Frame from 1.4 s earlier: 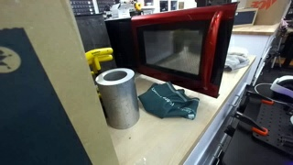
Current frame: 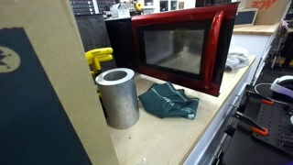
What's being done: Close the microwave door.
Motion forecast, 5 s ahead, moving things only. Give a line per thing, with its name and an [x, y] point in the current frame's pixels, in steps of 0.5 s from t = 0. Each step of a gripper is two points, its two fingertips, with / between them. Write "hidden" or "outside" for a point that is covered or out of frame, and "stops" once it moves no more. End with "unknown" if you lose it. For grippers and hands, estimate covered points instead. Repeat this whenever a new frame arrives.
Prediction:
red microwave door: [179, 49] [179, 49] [179, 49] [179, 49] [180, 48] [181, 45] [179, 42] [173, 41] [168, 40] [166, 40] [165, 39]
gripper: [206, 24]/[200, 24] outside outside [169, 6]/[165, 5] [185, 28]/[185, 28] [195, 31]/[195, 31] [197, 22]/[197, 22] [191, 22]/[191, 22] [183, 17]/[183, 17] [181, 16]/[181, 16] [179, 18]/[179, 18]

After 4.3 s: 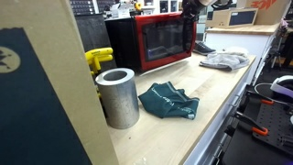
gripper: [181, 16]/[181, 16] [179, 17]/[180, 17] [177, 17]/[177, 17] [175, 15]/[175, 15] [175, 15]/[175, 15] [175, 15]/[175, 15] [175, 16]/[175, 16] [174, 17]/[174, 17] [175, 27]/[175, 27] [185, 36]/[185, 40] [195, 13]/[190, 15]

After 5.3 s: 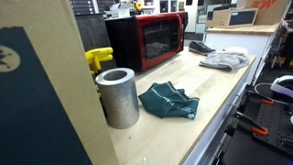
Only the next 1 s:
gripper: [199, 6]/[189, 6] outside outside

